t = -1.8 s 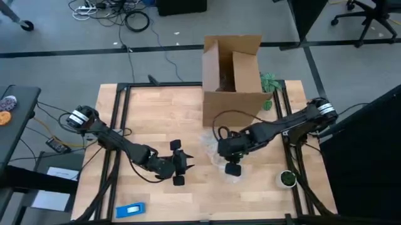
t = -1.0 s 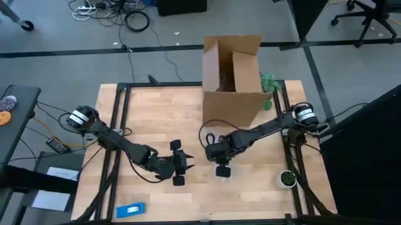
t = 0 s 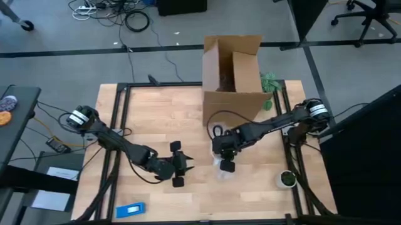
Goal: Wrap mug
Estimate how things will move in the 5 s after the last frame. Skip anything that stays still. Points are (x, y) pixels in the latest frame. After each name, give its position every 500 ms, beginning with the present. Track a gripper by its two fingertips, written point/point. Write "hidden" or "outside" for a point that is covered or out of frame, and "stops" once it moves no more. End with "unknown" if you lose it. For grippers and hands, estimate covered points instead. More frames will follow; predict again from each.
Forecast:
bubble-wrapped mug: (223, 153) (221, 150) (221, 150) (221, 149) (221, 149) (220, 148) (219, 147) (219, 146) (214, 149) (220, 124) (225, 98)
brown cardboard box: (232, 82) (232, 82) (232, 82) (232, 82) (232, 82) (232, 82) (232, 82) (232, 82) (232, 82) (226, 81) (220, 81)
right gripper: (221, 148)/(222, 157) (218, 144)/(219, 153) (218, 144)/(219, 154) (217, 144)/(218, 154) (220, 143)/(221, 155) (220, 141)/(222, 157) (216, 142)/(217, 157) (216, 142)/(217, 156) (214, 144)/(217, 162) (221, 120)/(221, 140) (228, 97)/(225, 117)

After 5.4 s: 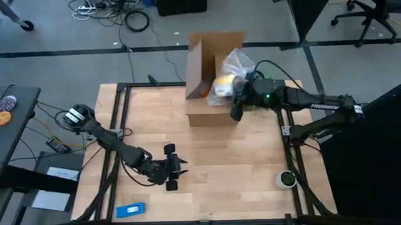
bubble-wrapped mug: (229, 78) (236, 63) (243, 49) (213, 77) (216, 65) (213, 85) (215, 92) (211, 96) (210, 104) stops
brown cardboard box: (215, 80) (215, 81) (214, 81) (214, 82) (215, 82) (220, 90) (226, 96) (223, 94) (222, 98) (222, 98) (217, 98)
left gripper: (188, 162)/(189, 170) (186, 159)/(188, 167) (185, 155)/(187, 163) (182, 147)/(184, 155) (182, 143)/(185, 150) (181, 142)/(184, 149) (180, 142)/(183, 149) (180, 145)/(183, 152) (182, 151)/(185, 158) (186, 155)/(189, 163) (177, 138)/(180, 147)
right gripper: (233, 78)/(229, 98) (241, 65)/(230, 82) (248, 52)/(231, 65) (217, 77)/(212, 96) (217, 68)/(211, 83) (212, 85)/(208, 100) (215, 87)/(212, 105) (213, 87)/(207, 105) (214, 91)/(212, 105) (212, 81)/(211, 93) (205, 85)/(202, 94)

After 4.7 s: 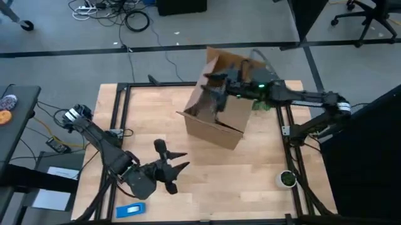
brown cardboard box: (222, 98) (214, 97) (215, 104) (216, 111) (225, 109) (231, 106) (232, 106) (233, 108) (223, 115) (208, 116) (195, 118)
left gripper: (187, 153)/(190, 162) (170, 128)/(174, 136) (180, 114)/(184, 122) (190, 101)/(195, 108) (199, 105)/(203, 113) (202, 113)/(205, 120) (206, 109)/(209, 117) (214, 100)/(218, 109) (200, 98)/(204, 107) (182, 99)/(184, 108) (169, 101)/(172, 110)
right gripper: (203, 75)/(200, 86) (206, 92)/(204, 99) (205, 94)/(203, 100) (204, 96)/(203, 102) (224, 78)/(219, 84) (265, 58)/(260, 62) (271, 58)/(267, 61) (247, 77)/(245, 79) (225, 101)/(224, 102) (219, 107)/(219, 109) (216, 108)/(216, 110)

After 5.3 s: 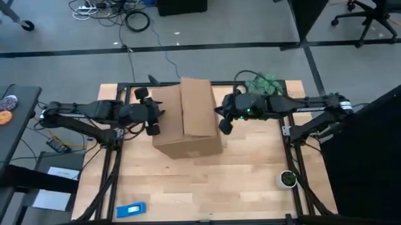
brown cardboard box: (187, 119) (183, 124) (182, 124) (179, 125) (174, 127) (173, 126) (173, 126) (174, 126) (177, 126) (178, 127) (185, 123)
left gripper: (163, 102)/(165, 111) (165, 104)/(167, 112) (167, 108)/(169, 116) (169, 111)/(171, 119) (169, 112)/(170, 120) (159, 113)/(160, 121) (153, 115)/(153, 123) (140, 134)/(135, 142) (145, 162)/(141, 167) (149, 173)/(147, 179) (167, 155)/(166, 163)
right gripper: (214, 109)/(214, 111) (211, 109)/(211, 111) (210, 112)/(210, 114) (206, 116)/(206, 118) (190, 122)/(190, 124) (188, 120)/(188, 122) (202, 120)/(202, 121) (220, 161)/(221, 163) (221, 189)/(222, 191) (206, 190)/(207, 192) (203, 162)/(202, 164)

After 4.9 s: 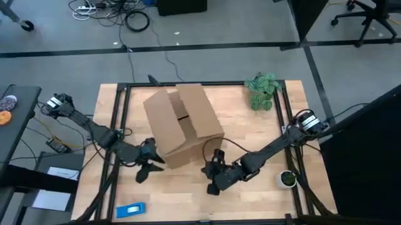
brown cardboard box: (182, 126) (195, 111) (189, 96) stops
left gripper: (165, 162)/(164, 170) (172, 128)/(173, 134) (163, 105)/(168, 110) (164, 119)/(167, 124) (164, 132)/(166, 139) (165, 146)/(165, 153) (167, 139)/(167, 144) (163, 137)/(163, 139) (157, 134)/(157, 135) stops
right gripper: (202, 169)/(201, 171) (208, 137)/(207, 139) (206, 112)/(205, 114) (209, 130)/(208, 132) (212, 148)/(212, 150) (216, 166)/(216, 168) (234, 144)/(234, 146) (249, 137)/(249, 139) (247, 131)/(247, 132) (248, 126)/(248, 128) (249, 120)/(249, 121)

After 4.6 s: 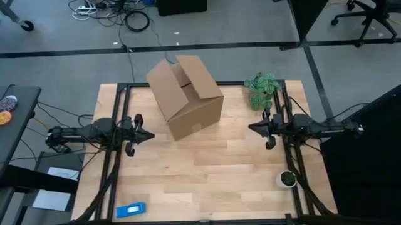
right gripper: (248, 126)/(248, 127) (250, 119)/(250, 120) (251, 113)/(251, 114) stops

